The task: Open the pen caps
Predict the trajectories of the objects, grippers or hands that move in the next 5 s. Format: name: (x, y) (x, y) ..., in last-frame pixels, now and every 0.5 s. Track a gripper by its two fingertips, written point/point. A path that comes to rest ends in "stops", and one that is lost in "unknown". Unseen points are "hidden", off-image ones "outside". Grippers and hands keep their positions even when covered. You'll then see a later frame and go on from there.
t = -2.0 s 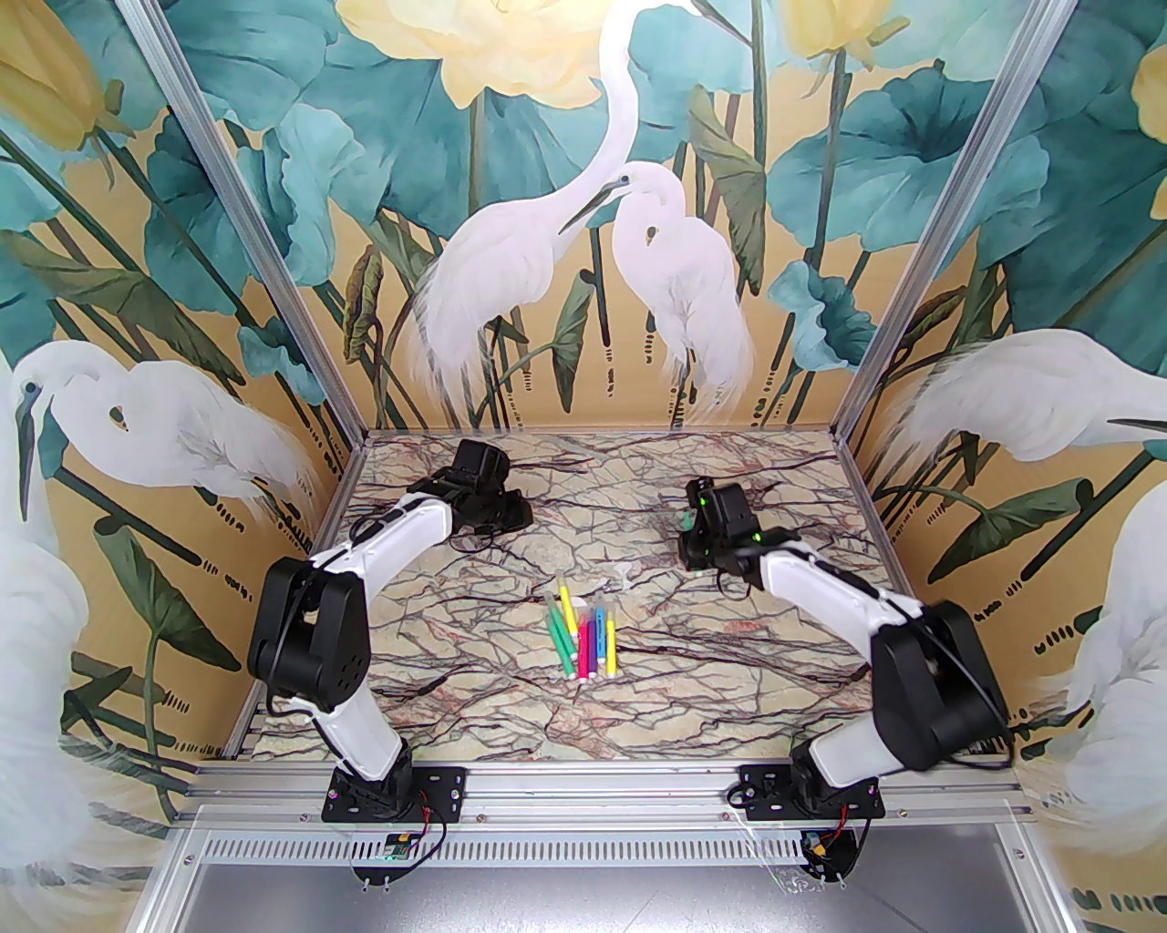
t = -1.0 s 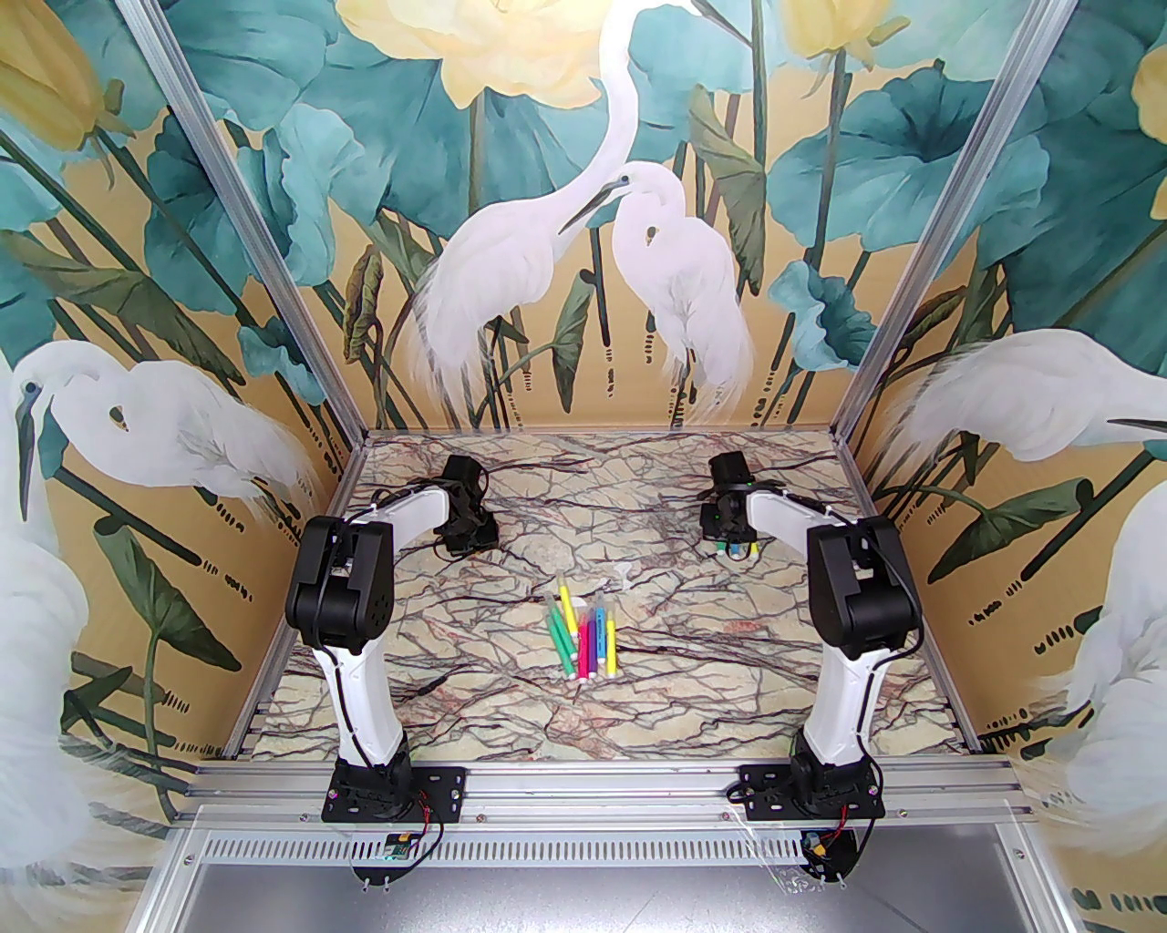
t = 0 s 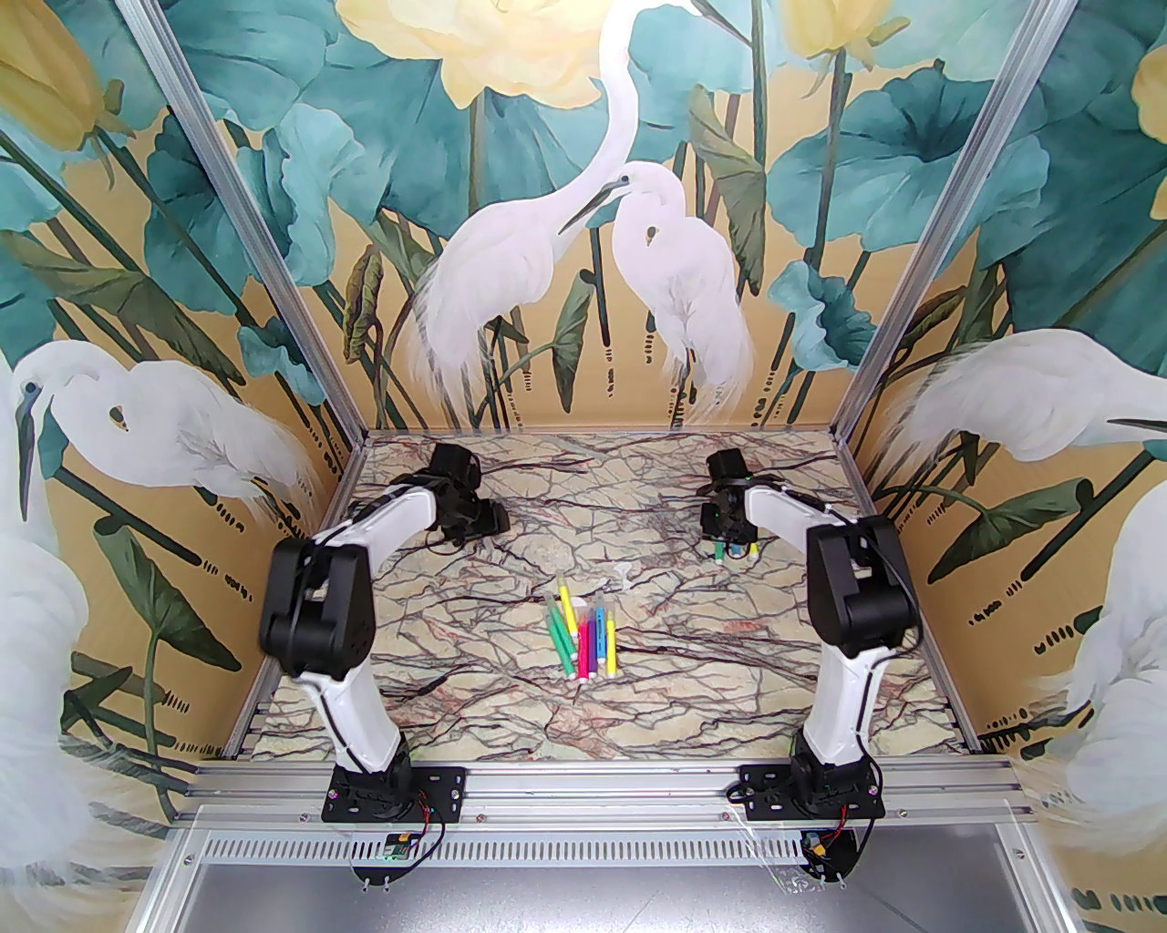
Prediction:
yellow pen: (611, 645) (611, 645) (611, 645) (611, 645) (615, 645) (615, 643) (617, 629) (618, 593) (608, 583) stops
clear cap of yellow pen: (611, 616) (611, 616) hidden hidden hidden hidden hidden (610, 563) (598, 554) (590, 551) (586, 549)
left gripper: (505, 530)/(501, 518) (505, 545)/(503, 527) (507, 559)/(503, 539) (507, 559)/(503, 539) (507, 559)/(503, 539) (508, 560)/(504, 540) (516, 561)/(513, 541) (551, 558)/(550, 540) (577, 552)/(577, 533) (589, 549)/(589, 531) (593, 547)/(593, 530)
right gripper: (713, 536)/(728, 536) (653, 561)/(666, 561) (609, 631)/(624, 631) (602, 652)/(618, 652) (607, 654)/(620, 652) (611, 652)/(621, 650) (613, 640)/(623, 638) (615, 608)/(624, 605) (608, 595)/(615, 592) stops

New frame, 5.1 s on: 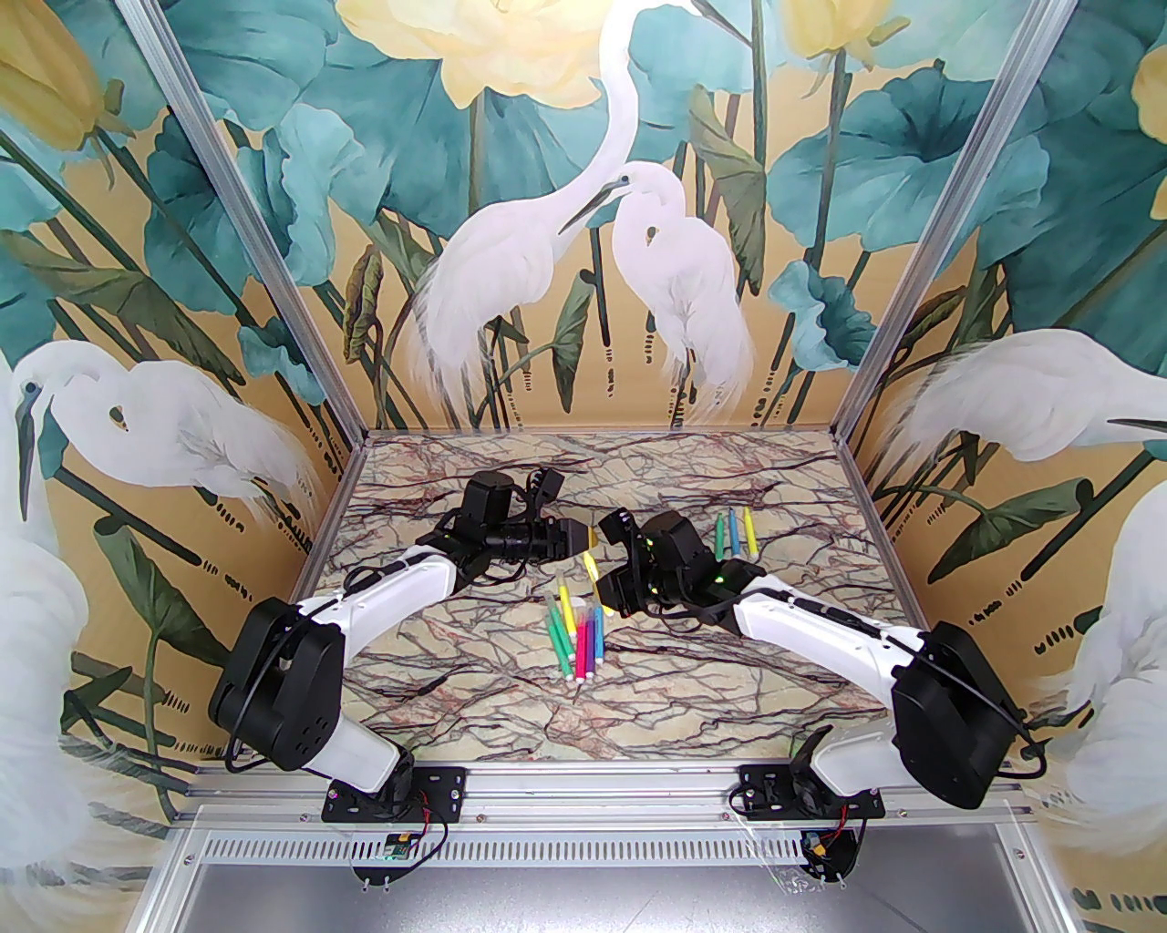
yellow pen: (600, 579) (602, 579) (602, 579) (606, 576) (611, 572) (624, 590) (651, 570) (695, 528) (698, 532) stops
clear cap of yellow pen: (585, 549) (589, 549) (591, 549) (595, 544) (600, 539) (571, 507) (538, 494) (520, 512) (515, 525) (511, 538) (509, 543)
left gripper: (593, 547)/(593, 530) (593, 545)/(593, 536) (594, 545)/(594, 538) (599, 540)/(599, 533) (604, 536)/(604, 528) (574, 507)/(574, 499) (542, 494)/(542, 487) (522, 514)/(522, 507) (518, 525)/(517, 519) (514, 537)/(512, 531) (518, 541)/(509, 535)
right gripper: (600, 590)/(607, 587) (600, 592)/(607, 589) (598, 592)/(607, 589) (604, 589)/(612, 585) (609, 585)/(616, 581) (622, 603)/(629, 600) (647, 585)/(656, 581) (689, 539)/(698, 538) (692, 541)/(701, 540) stops

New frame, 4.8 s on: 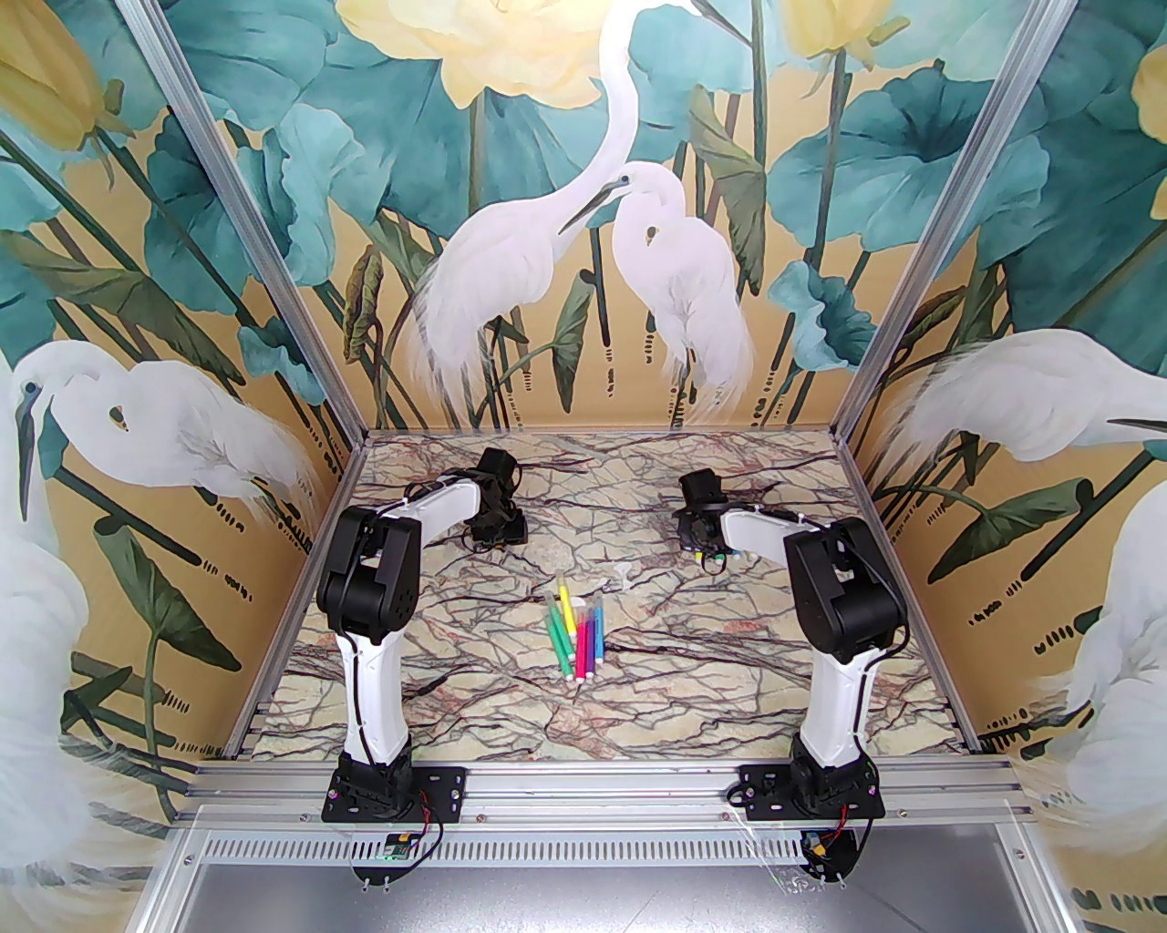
blue pen: (600, 632) (600, 632) (600, 632) (600, 632) (601, 632) (608, 629) (615, 627) (620, 625) (614, 600) (600, 582) (595, 579)
clear cap of blue pen: (600, 605) (600, 605) (600, 605) hidden hidden hidden hidden hidden (602, 569) (587, 554) (582, 550)
left gripper: (514, 541)/(509, 536) (524, 535)/(513, 526) (531, 516)/(529, 497) (523, 542)/(521, 524) (516, 563)/(514, 545) (515, 563)/(513, 545) (513, 563)/(512, 545) (515, 563)/(513, 545) (531, 559)/(529, 540) (571, 555)/(570, 536) (582, 553)/(582, 536)
right gripper: (697, 543)/(706, 543) (690, 539)/(705, 539) (671, 535)/(686, 535) (628, 588)/(642, 588) (594, 631)/(608, 630) (602, 631)/(614, 629) (610, 631)/(621, 628) (616, 631)/(625, 627) (611, 612)/(620, 608) (597, 595)/(606, 592) (593, 592)/(602, 589)

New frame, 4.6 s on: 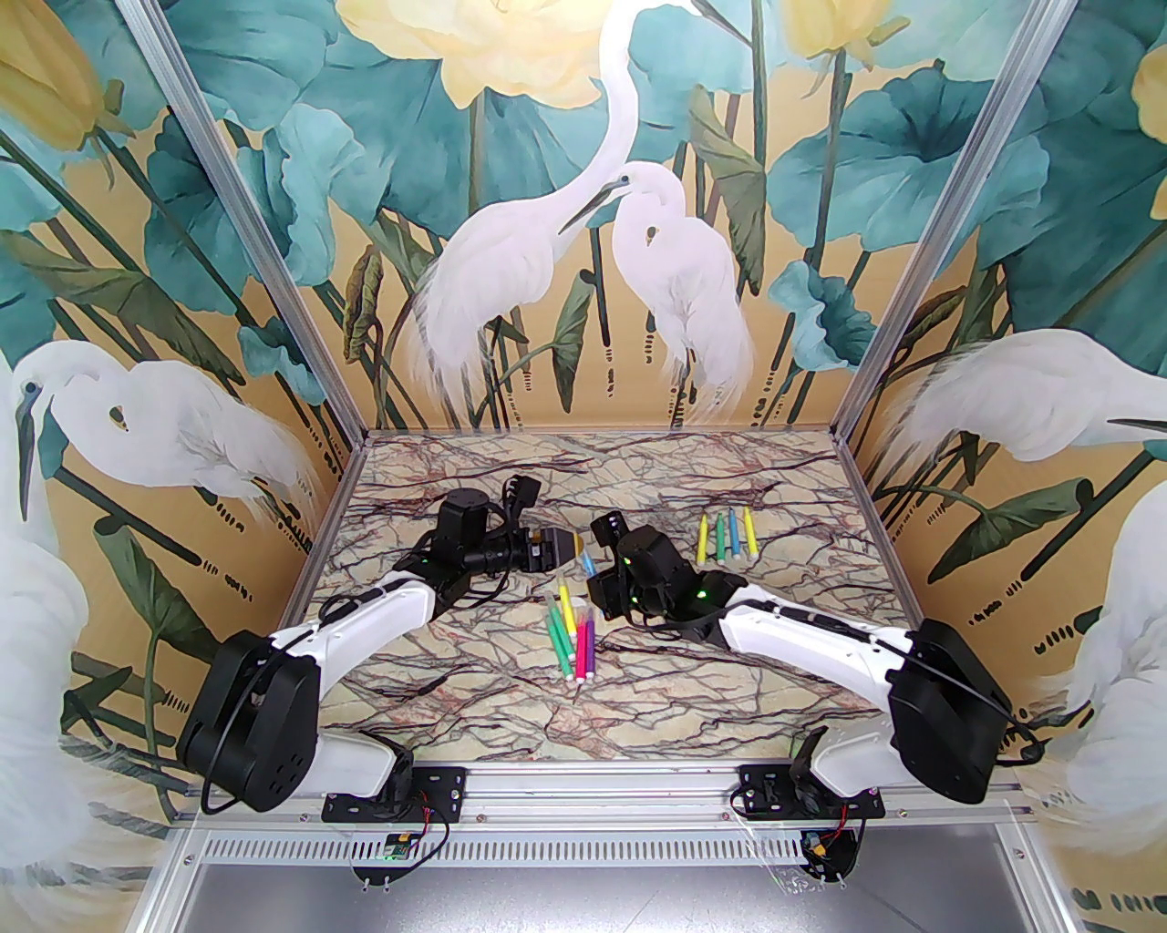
blue pen: (596, 579) (595, 579) (593, 579) (592, 581) (591, 583) (593, 581) (598, 579) (622, 581) (646, 583) (680, 545) (687, 539)
clear cap of blue pen: (583, 550) (582, 550) (580, 550) (580, 551) (580, 552) (580, 550) (585, 549) (565, 523) (546, 497) (530, 511) (525, 528)
left gripper: (580, 554)/(580, 536) (582, 552)/(582, 536) (584, 551)/(584, 536) (585, 550)/(585, 538) (583, 549)/(583, 541) (585, 547)/(585, 539) (591, 545)/(591, 538) (570, 520)/(570, 513) (549, 495)/(549, 488) (532, 512)/(532, 505) (527, 529)/(527, 522)
right gripper: (594, 592)/(604, 589) (593, 592)/(602, 589) (591, 592)/(601, 589) (588, 592)/(597, 588) (583, 590)/(593, 587) (587, 590)/(596, 587) (594, 590)/(604, 587) (618, 593)/(627, 589) (641, 595)/(650, 592) (675, 558)/(684, 556) (682, 549)/(691, 548)

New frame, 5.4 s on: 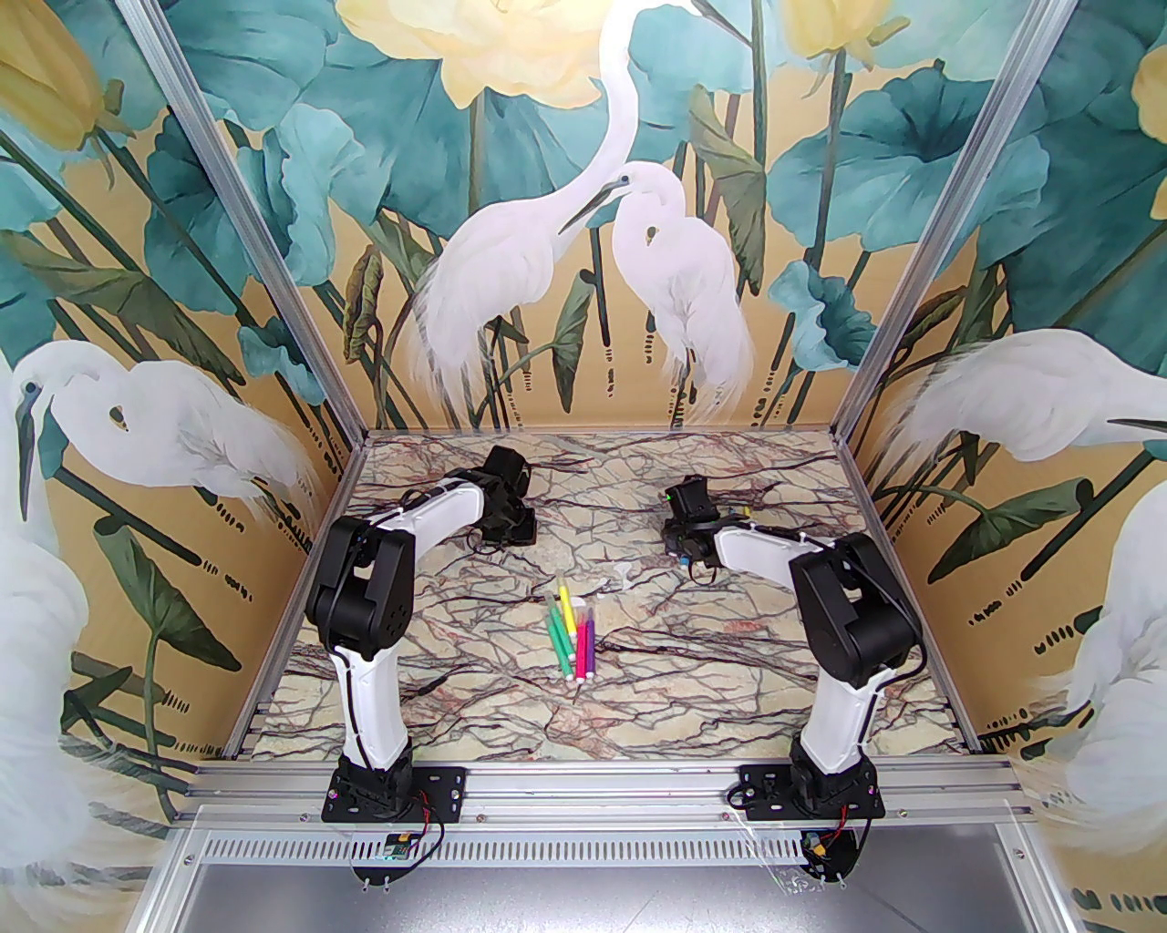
purple pen: (591, 645) (591, 645) (591, 645) (591, 645) (591, 645) (591, 645) (591, 645) (598, 641) (606, 634) (610, 616) (602, 585)
clear cap of purple pen: (591, 616) (591, 616) (591, 616) (591, 616) (591, 616) hidden hidden hidden hidden (602, 583) (593, 555)
left gripper: (525, 541)/(525, 534) (528, 547)/(522, 540) (530, 554)/(519, 546) (525, 562)/(519, 549) (520, 570)/(518, 552) (515, 570)/(513, 552) (516, 567)/(514, 549) (516, 567)/(514, 549) (518, 567)/(516, 549) (529, 570)/(527, 552) (554, 562)/(552, 543)
right gripper: (682, 549)/(691, 549) (681, 549)/(692, 549) (673, 554)/(686, 554) (639, 571)/(652, 571) (605, 589)/(618, 589) (585, 637)/(599, 637) (585, 651)/(598, 651) (595, 649)/(604, 647) (604, 642)/(613, 638) (607, 626)/(616, 623) (601, 596)/(609, 592)

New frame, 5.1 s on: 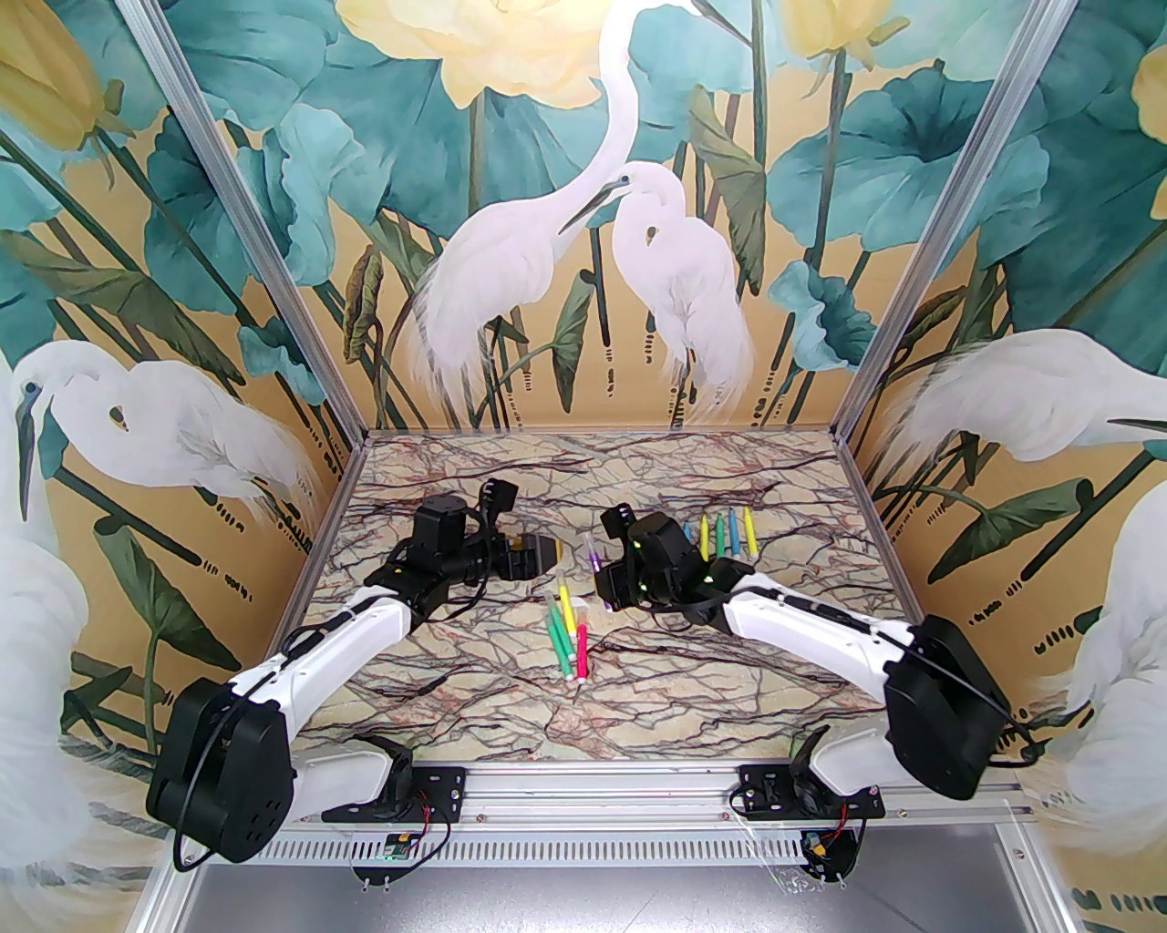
purple pen: (600, 578) (593, 572) (588, 572) (589, 571) (592, 570) (597, 570) (606, 576) (610, 585) (627, 607) (642, 581) (657, 555)
clear cap of purple pen: (591, 549) (582, 545) (579, 546) (580, 544) (582, 542) (584, 541) (587, 547) (580, 536) (549, 498) (542, 518) (534, 537)
left gripper: (560, 559)/(558, 541) (580, 552)/(580, 534) (581, 548)/(581, 532) (583, 544)/(583, 532) (585, 540)/(585, 531) (588, 539)/(588, 532) (591, 545)/(591, 538) (583, 535)/(583, 527) (552, 498)/(551, 491) (543, 518)/(542, 511) (534, 539)/(534, 532)
right gripper: (600, 589)/(607, 585) (593, 583)/(600, 579) (590, 583)/(597, 579) (590, 583)/(598, 579) (591, 582)/(600, 578) (595, 583)/(604, 579) (606, 589)/(613, 583) (611, 598)/(618, 592) (628, 621)/(635, 616) (640, 593)/(648, 590) (652, 565)/(661, 563)

